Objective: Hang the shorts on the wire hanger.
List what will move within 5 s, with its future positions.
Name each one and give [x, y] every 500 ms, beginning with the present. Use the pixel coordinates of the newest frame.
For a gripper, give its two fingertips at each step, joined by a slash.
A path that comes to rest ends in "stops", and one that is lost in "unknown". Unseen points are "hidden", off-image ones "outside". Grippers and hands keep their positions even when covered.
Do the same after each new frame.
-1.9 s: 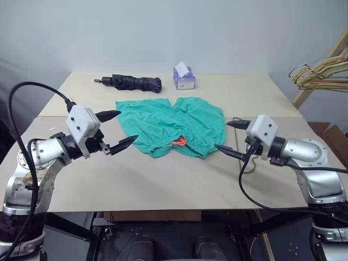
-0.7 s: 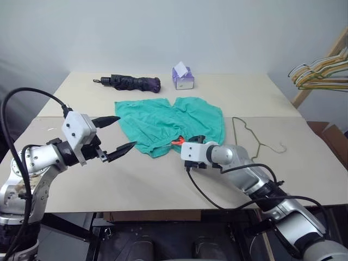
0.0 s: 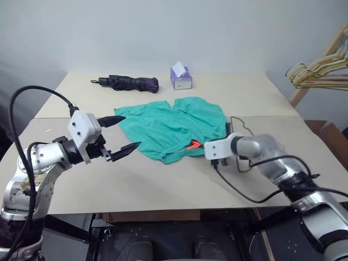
teal shorts: [175, 128] [177, 129] [180, 129] [180, 130] [180, 130] [181, 130] [186, 132] [177, 140] [167, 147] [164, 147] [151, 64]
olive wire hanger: [249, 144] [243, 142] [245, 142] [244, 142] [243, 142] [241, 141] [243, 142] [239, 141] [235, 140] [237, 141] [243, 139]
left gripper: [126, 117]/[141, 142] [129, 118]/[144, 142] [130, 118]/[144, 142] [132, 117]/[146, 142] [133, 120]/[146, 146] [123, 147]/[126, 171] [134, 134]/[136, 152] [119, 158]/[121, 168] [105, 181]/[105, 184] [110, 149]/[110, 152] [86, 43]/[87, 46]
right gripper: [220, 137]/[219, 140] [221, 129]/[213, 140] [197, 138]/[189, 154] [184, 153]/[181, 159] [190, 153]/[189, 156] [212, 145]/[211, 148] [220, 145]/[219, 147] [213, 153]/[213, 157] [206, 161]/[207, 166] [211, 142]/[212, 147] [209, 31]/[208, 35]

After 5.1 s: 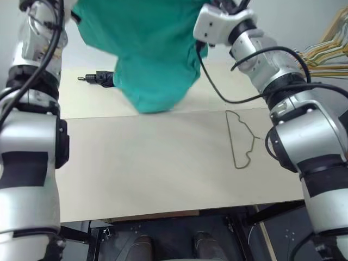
teal shorts: [148, 44] [160, 87] [156, 128] [154, 147] [152, 163] [155, 165] [152, 172] [153, 172] [153, 172] [147, 175] [140, 178]
olive wire hanger: [244, 138] [242, 141] [230, 139] [232, 139] [235, 140] [238, 141] [237, 140] [238, 140] [245, 123] [223, 103] [199, 114]
left gripper: [79, 19]/[80, 22] [113, 59]/[114, 61] [115, 148]/[114, 156] [112, 182]/[111, 192] [111, 208]/[110, 221] [135, 190]/[128, 223] [111, 144]/[104, 179] [134, 133]/[135, 164] [142, 126]/[148, 152] [150, 109]/[159, 128] [160, 123]/[165, 137]
right gripper: [208, 4]/[207, 8] [216, 80]/[215, 84] [204, 139]/[205, 143] [207, 155]/[208, 162] [214, 167]/[214, 177] [222, 158]/[221, 179] [247, 146]/[233, 160] [244, 154]/[240, 156] [251, 137]/[248, 140] [247, 114]/[246, 117] [229, 115]/[228, 119]

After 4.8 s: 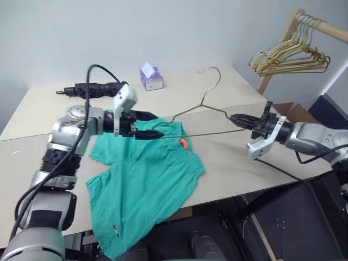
teal shorts: [140, 178] [139, 178] [137, 179] [137, 179] [142, 176] [147, 175] [147, 175] [147, 175] [151, 173] [155, 171] [156, 171]
olive wire hanger: [201, 114] [196, 115] [193, 116] [193, 125] [195, 130] [194, 134] [198, 137] [220, 141] [231, 144] [233, 141] [233, 142]
left gripper: [158, 117]/[165, 134] [163, 132]/[166, 141] [166, 142]/[166, 145] [162, 143]/[162, 146] [164, 144]/[164, 147] [164, 144]/[164, 147] [164, 139]/[165, 150] [154, 131]/[156, 153] [142, 127]/[146, 153] [139, 126]/[144, 152] [138, 126]/[144, 152]
right gripper: [231, 116]/[230, 119] [227, 115]/[226, 118] [224, 116]/[224, 122] [224, 129]/[224, 153] [222, 133]/[221, 156] [220, 141]/[218, 151] [222, 153]/[221, 156] [233, 169]/[232, 171] [238, 178]/[237, 179] [239, 174]/[238, 175] [243, 174]/[242, 176]

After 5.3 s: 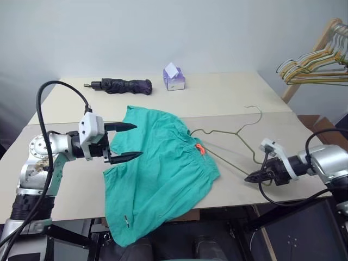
teal shorts: [157, 171] [158, 171] [159, 170] [160, 169] [159, 168] [154, 170] [149, 172] [146, 173] [146, 173] [145, 174] [143, 176]
olive wire hanger: [233, 146] [236, 147] [230, 146] [221, 136] [219, 132] [200, 134] [181, 136] [173, 135] [171, 132] [171, 126] [171, 121]
left gripper: [138, 127]/[144, 153] [136, 127]/[142, 154] [136, 126]/[142, 153] [135, 128]/[142, 154] [134, 127]/[141, 153] [129, 112]/[134, 141] [123, 98]/[127, 128] [142, 124]/[138, 146] [143, 141]/[142, 144] [144, 138]/[143, 139] [144, 138]/[143, 139]
right gripper: [245, 178]/[244, 180] [252, 180]/[250, 181] [246, 176]/[245, 178] [234, 164]/[233, 165] [230, 160]/[229, 162] [219, 156]/[218, 158] [208, 152]/[207, 154] [204, 150]/[203, 152] [203, 149]/[202, 153] [205, 147]/[202, 157] [210, 156]/[200, 167]

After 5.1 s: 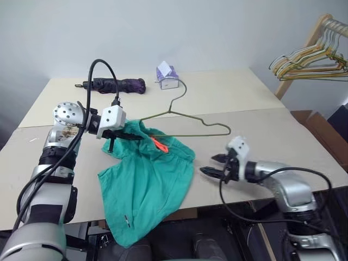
teal shorts: [143, 177] [144, 177] [147, 176] [152, 175] [153, 174] [154, 174] [155, 173] [159, 171] [170, 167] [177, 163] [184, 160]
olive wire hanger: [171, 120] [170, 119] [165, 123] [156, 131] [152, 134] [149, 138] [153, 139] [158, 135] [167, 128] [174, 121] [187, 114]
left gripper: [144, 138]/[143, 139] [143, 137]/[142, 139] [139, 139]/[138, 142] [132, 143]/[131, 145] [126, 144]/[125, 146] [121, 147]/[120, 149] [124, 148]/[123, 150] [130, 143]/[128, 145] [138, 137]/[137, 139] [144, 131]/[143, 135] [142, 108]/[145, 123]
right gripper: [211, 158]/[200, 169] [191, 158]/[186, 164] [187, 155]/[188, 158] [196, 150]/[197, 153] [197, 150]/[198, 153] [198, 150]/[199, 153] [202, 147]/[200, 150] [209, 134]/[200, 146] [204, 134]/[199, 143] [200, 137]/[198, 140] [208, 139]/[206, 142]

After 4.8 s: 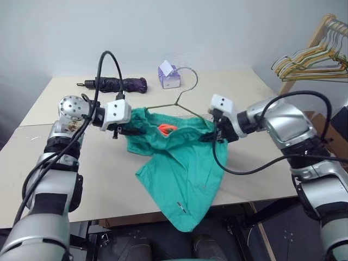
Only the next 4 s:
teal shorts: [178, 162] [192, 157] [218, 149] [267, 133] [297, 140] [298, 147] [299, 154] [299, 157] [301, 159]
olive wire hanger: [175, 116] [204, 111] [259, 109] [316, 97] hidden hidden hidden hidden hidden
left gripper: [144, 126]/[145, 134] [138, 80]/[145, 107] [159, 68]/[174, 89] [179, 56]/[196, 74] [178, 59]/[195, 78] [178, 61]/[195, 81] [178, 62]/[194, 84] [179, 62]/[195, 85] [176, 72]/[192, 97]
right gripper: [200, 137]/[198, 140] [220, 142]/[219, 145] [252, 145]/[251, 148] [298, 127]/[297, 130] [325, 124]/[324, 127] [327, 123]/[327, 127] [329, 122]/[330, 127] [330, 113]/[328, 125] [325, 89]/[310, 104]

